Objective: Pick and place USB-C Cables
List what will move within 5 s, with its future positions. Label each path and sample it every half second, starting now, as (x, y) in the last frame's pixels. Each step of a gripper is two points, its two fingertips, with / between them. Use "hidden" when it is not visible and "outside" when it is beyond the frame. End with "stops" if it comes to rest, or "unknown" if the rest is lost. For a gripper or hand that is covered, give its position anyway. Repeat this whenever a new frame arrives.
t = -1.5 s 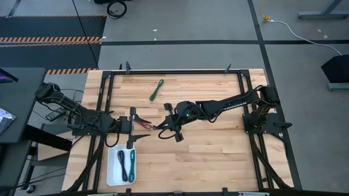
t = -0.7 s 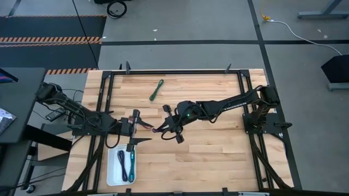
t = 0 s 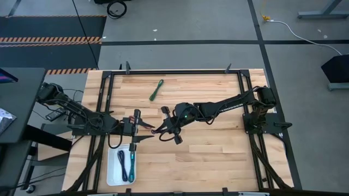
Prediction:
dark purple coiled cable: (153, 132) (153, 132) (153, 131) (153, 135) (144, 147) (133, 152) (125, 156) (126, 159) stops
robot's left gripper: (155, 128)/(154, 136) (155, 129)/(155, 130) (155, 128)/(155, 129) (154, 134)/(153, 135) (144, 144)/(144, 145) (134, 151)/(134, 152) (126, 165)/(125, 165) (123, 160)/(121, 163) (128, 154)/(127, 159) (125, 127)/(127, 131) (141, 121)/(140, 126)
robot's right gripper: (156, 133)/(156, 132) (156, 132)/(156, 132) (156, 131)/(155, 130) (157, 133)/(155, 129) (158, 129)/(156, 120) (158, 125)/(157, 116) (159, 126)/(158, 117) (160, 126)/(159, 117) (160, 126)/(159, 117) (162, 126)/(162, 117) (176, 132)/(176, 125)

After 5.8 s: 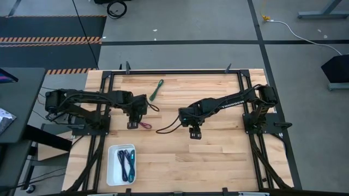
red coiled cable: (140, 122) (140, 122) (140, 122) (140, 122) (140, 122) (139, 122) (134, 127) (125, 141) (124, 149) (124, 154) (123, 159)
robot's left gripper: (139, 115)/(139, 119) (140, 116)/(140, 122) (141, 118)/(141, 125) (142, 120)/(142, 127) (141, 120)/(141, 125) (139, 120)/(139, 121) (133, 132)/(133, 133) (125, 143)/(125, 143) (122, 150)/(123, 151) (126, 156)/(127, 156) (121, 166)/(122, 166)
robot's right gripper: (192, 132)/(192, 125) (191, 132)/(191, 125) (190, 133)/(190, 125) (189, 133)/(189, 125) (189, 133)/(189, 125) (189, 133)/(189, 125) (189, 133)/(189, 126) (188, 133)/(188, 125) (182, 127)/(183, 119) (176, 126)/(177, 118) (175, 127)/(176, 119)

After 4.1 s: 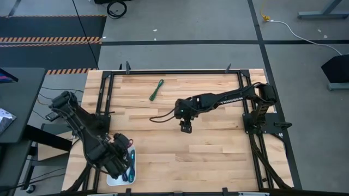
red coiled cable: (124, 151) (124, 155) (123, 160) (122, 163) stops
robot's left gripper: (123, 152)/(124, 152) (125, 159)/(126, 159) (120, 165)/(121, 167) (117, 158)/(123, 163) (138, 151)/(142, 156) (153, 135)/(157, 142) (154, 120)/(157, 127) (165, 120)/(166, 127) (182, 137)/(180, 144) (183, 140)/(181, 146) (176, 132)/(176, 137)
robot's right gripper: (180, 125)/(181, 118) (176, 126)/(177, 119) (175, 127)/(176, 120) (174, 133)/(175, 125) (172, 126)/(173, 118) (168, 113)/(169, 105) (164, 97)/(167, 89) (165, 86)/(169, 80) (169, 93)/(172, 86) (171, 96)/(174, 89) (174, 98)/(176, 91)

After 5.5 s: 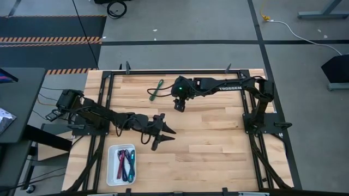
robot's left gripper: (176, 133)/(175, 139) (176, 134)/(175, 139) (176, 132)/(175, 137) (176, 132)/(175, 137) (173, 145)/(169, 150) (174, 140)/(172, 145) (168, 131)/(166, 136) (150, 111)/(149, 115) (153, 110)/(153, 113) (153, 109)/(154, 113) (153, 118)/(152, 121)
robot's right gripper: (174, 101)/(176, 94) (172, 101)/(174, 94) (172, 101)/(174, 93) (171, 101)/(173, 94) (171, 101)/(173, 94) (171, 101)/(173, 94) (171, 101)/(173, 94) (170, 99)/(169, 91) (165, 88)/(165, 80) (159, 80)/(160, 72) (162, 91)/(159, 85)

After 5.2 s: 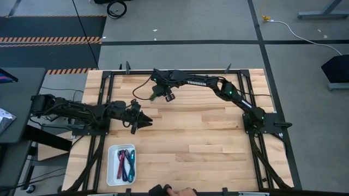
robot's left gripper: (153, 121)/(152, 124) (153, 124)/(152, 127) (152, 122)/(151, 125) (150, 123)/(147, 126) (149, 126)/(145, 129) (154, 101)/(154, 106) (153, 88)/(155, 91) (155, 90)/(159, 94) (154, 90)/(160, 94) (153, 96)/(158, 99) (154, 98)/(156, 100)
robot's right gripper: (162, 92)/(159, 87) (154, 95)/(152, 90) (158, 100)/(156, 94) (153, 100)/(152, 94) (160, 95)/(159, 89) (182, 86)/(183, 80) (191, 88)/(193, 82) (190, 100)/(192, 93) (191, 111)/(191, 104) (193, 121)/(192, 113) (194, 123)/(193, 115)

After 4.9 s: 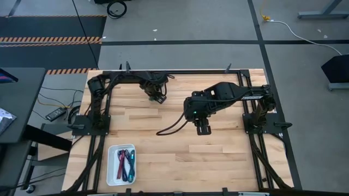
green coiled cable: (156, 90) (159, 98) (155, 110) (139, 130) (130, 142) (123, 151) (123, 159) (123, 162) stops
robot's left gripper: (153, 96)/(157, 99) (155, 103)/(156, 104) (150, 117)/(150, 118) (130, 140)/(131, 141) (123, 152)/(124, 152) (119, 161)/(120, 161) (119, 173)/(120, 174) (115, 171)/(117, 173) (119, 165)/(124, 169) (123, 169)/(127, 173) (143, 162)/(145, 167)
robot's right gripper: (194, 123)/(193, 115) (195, 126)/(193, 118) (198, 134)/(195, 126) (196, 132)/(195, 123) (197, 133)/(195, 124) (200, 141)/(198, 132) (202, 144)/(200, 135) (203, 147)/(201, 138) (204, 149)/(202, 140) (205, 148)/(203, 139) (200, 155)/(197, 147)

